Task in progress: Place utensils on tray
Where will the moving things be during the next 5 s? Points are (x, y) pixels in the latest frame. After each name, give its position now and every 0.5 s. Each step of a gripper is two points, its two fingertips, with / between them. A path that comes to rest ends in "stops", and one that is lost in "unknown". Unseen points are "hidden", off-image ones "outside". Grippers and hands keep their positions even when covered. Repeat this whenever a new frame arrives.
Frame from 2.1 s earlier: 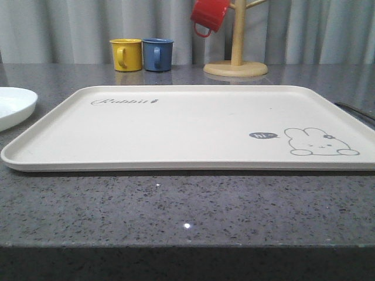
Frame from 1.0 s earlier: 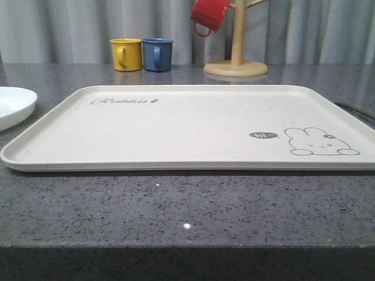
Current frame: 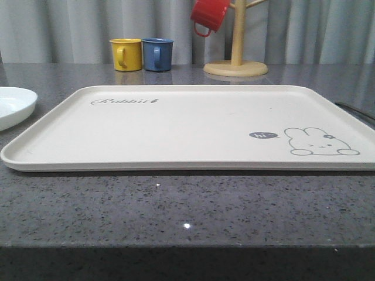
white plate: (14, 107) (14, 107) (14, 107) (14, 107) (14, 107) (14, 107) (15, 107) (18, 105) (29, 97) (69, 105) (110, 114)
robot's left gripper: outside outside outside outside outside outside outside outside outside outside (69, 81)/(69, 81)

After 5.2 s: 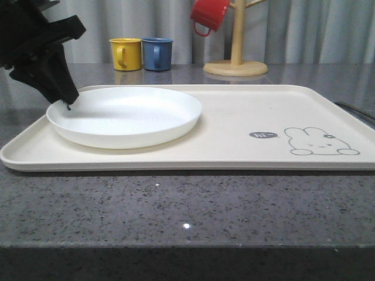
metal fork: (357, 111) (357, 111) (357, 111) (357, 111) (357, 111) (357, 111) (357, 111) (357, 111) (355, 96) (344, 82) (284, 107)
robot's left gripper: (72, 95)/(73, 94) (67, 92)/(80, 88) outside outside outside stops
robot's right gripper: outside outside outside outside outside outside outside outside outside (360, 82)/(366, 82) (249, 103)/(255, 104)

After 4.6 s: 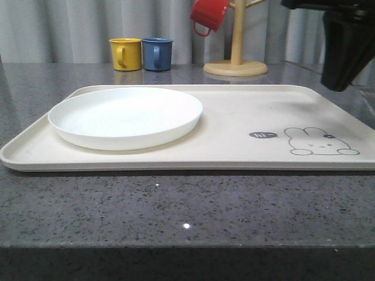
metal fork: (340, 82) (266, 114) (239, 127) stops
pair of metal chopsticks: hidden hidden hidden hidden hidden hidden hidden hidden (365, 71) (324, 75) (290, 90)
robot's right gripper: (331, 79)/(338, 80) (243, 113)/(249, 113) (235, 118)/(241, 119) (223, 115)/(248, 119) (327, 16)/(359, 9) outside outside outside outside (323, 47)/(334, 49) (279, 96)/(291, 98)

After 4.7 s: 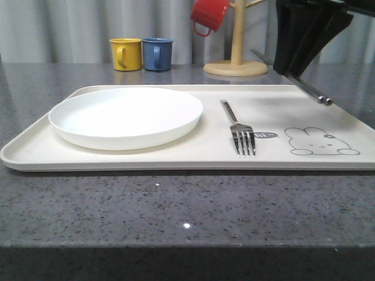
pair of metal chopsticks: (294, 79) (287, 98) (281, 118) (277, 129) stops
metal spoon: hidden hidden hidden hidden hidden hidden hidden hidden hidden (350, 37) (340, 82)
robot's right gripper: (287, 63)/(298, 65) (276, 111)/(287, 113) (269, 109)/(280, 111) (269, 116)/(286, 119) (299, 65)/(327, 67) outside outside outside outside outside (332, 76)/(338, 77)

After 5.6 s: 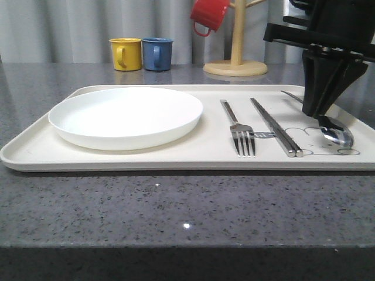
metal spoon: (323, 121) (323, 128) stops
robot's right gripper: (313, 108)/(320, 109) (307, 106)/(325, 110) (326, 47)/(343, 50) outside outside outside stops

